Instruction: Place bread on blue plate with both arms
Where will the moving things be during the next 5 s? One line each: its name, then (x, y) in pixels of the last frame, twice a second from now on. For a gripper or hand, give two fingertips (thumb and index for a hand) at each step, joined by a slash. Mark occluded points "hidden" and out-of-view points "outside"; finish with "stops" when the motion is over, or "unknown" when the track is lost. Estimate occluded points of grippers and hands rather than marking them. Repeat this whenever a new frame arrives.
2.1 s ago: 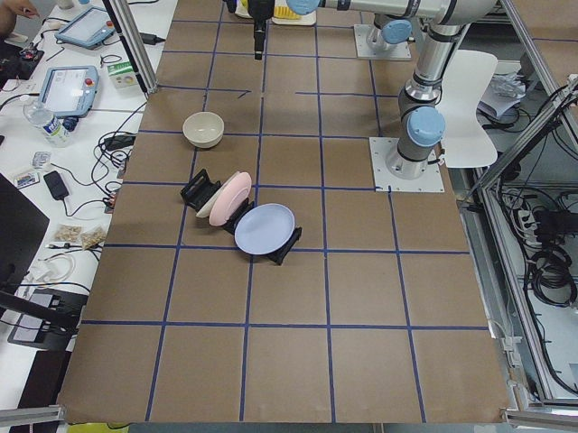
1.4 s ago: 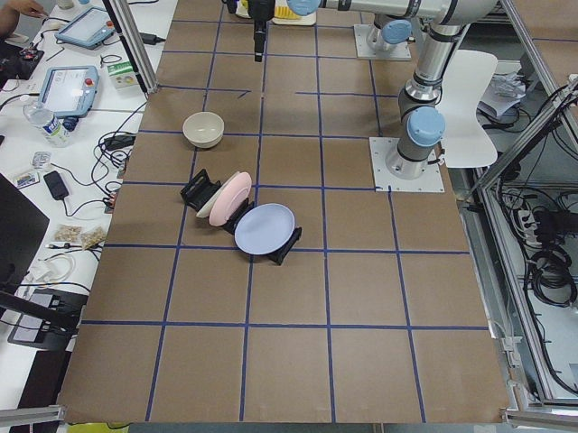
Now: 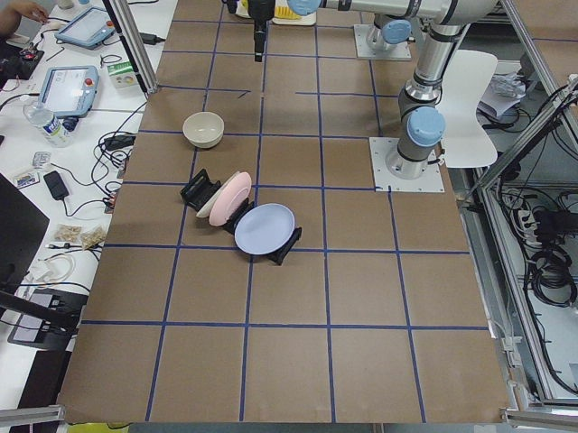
human hand: (40, 20)/(47, 20) (40, 20)/(48, 20) (43, 17)/(50, 18) (46, 12)/(53, 15) stops
robot's left gripper: (259, 62)/(259, 45) (259, 62)/(259, 45) (259, 62)/(259, 45) (259, 62)/(259, 45) (259, 62)/(259, 45) (259, 62)/(259, 45) (258, 63)/(259, 46) (257, 65)/(257, 49) (253, 88)/(248, 70) (256, 127)/(243, 108) (262, 168)/(247, 147)

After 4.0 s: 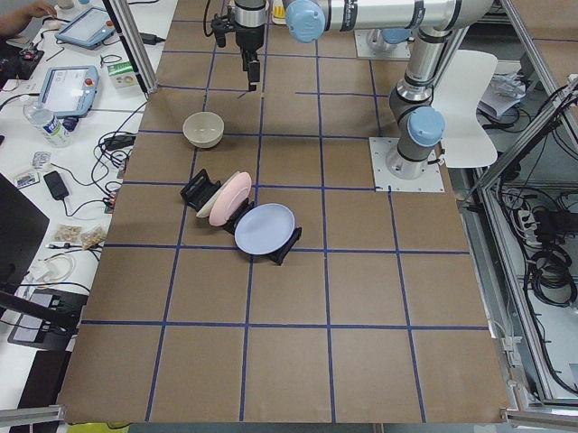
robot's left gripper: (252, 90)/(247, 72) (256, 130)/(243, 111) (263, 171)/(247, 151) (279, 221)/(260, 201) (287, 242)/(268, 224) (291, 250)/(272, 234) (295, 256)/(278, 243) (288, 252)/(286, 251) (286, 251)/(286, 251) (286, 244)/(286, 244) (289, 234)/(289, 234)

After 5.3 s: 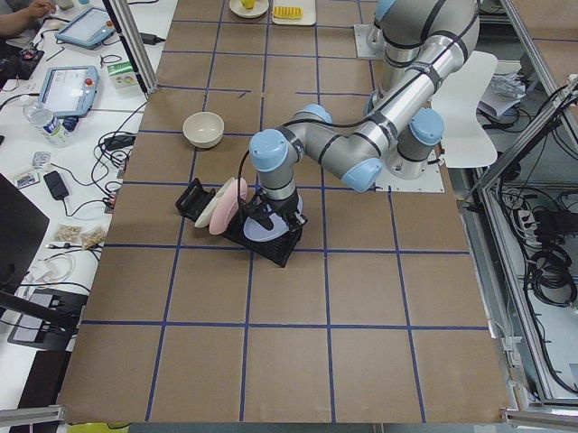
blue plate: (273, 217) (274, 179) (274, 140) (254, 99) (248, 85) (250, 85) stops
robot's left gripper: (293, 225)/(293, 225) (304, 202)/(304, 202) (290, 153)/(290, 153) (259, 110)/(259, 110) (253, 94)/(253, 94) (255, 95)/(255, 95) (259, 101)/(257, 95) (260, 96)/(256, 79) (275, 72)/(270, 57) (279, 63)/(276, 49) (269, 61)/(270, 46)
robot's right gripper: outside outside outside outside outside (280, 9)/outside (282, 14)/(283, 3) (285, 18)/(285, 8) (287, 15)/(287, 11) (283, 7)/(283, 5) (276, 11)/(276, 10)

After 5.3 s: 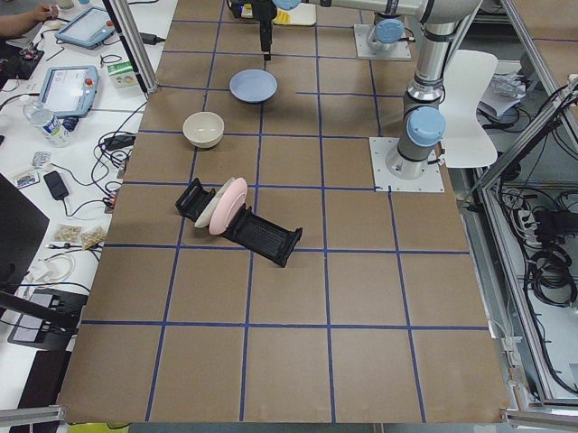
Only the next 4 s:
yellow ridged bread: (275, 14) (273, 35) (263, 51) (252, 64) (250, 70) (249, 75) stops
robot's right gripper: (271, 17)/(271, 16) (270, 30)/(271, 29) (264, 57)/(264, 56) (250, 72)/(250, 71) (247, 80)/(248, 74) (246, 59)/(247, 46) (247, 39)/(248, 26) (260, 8)/outside outside

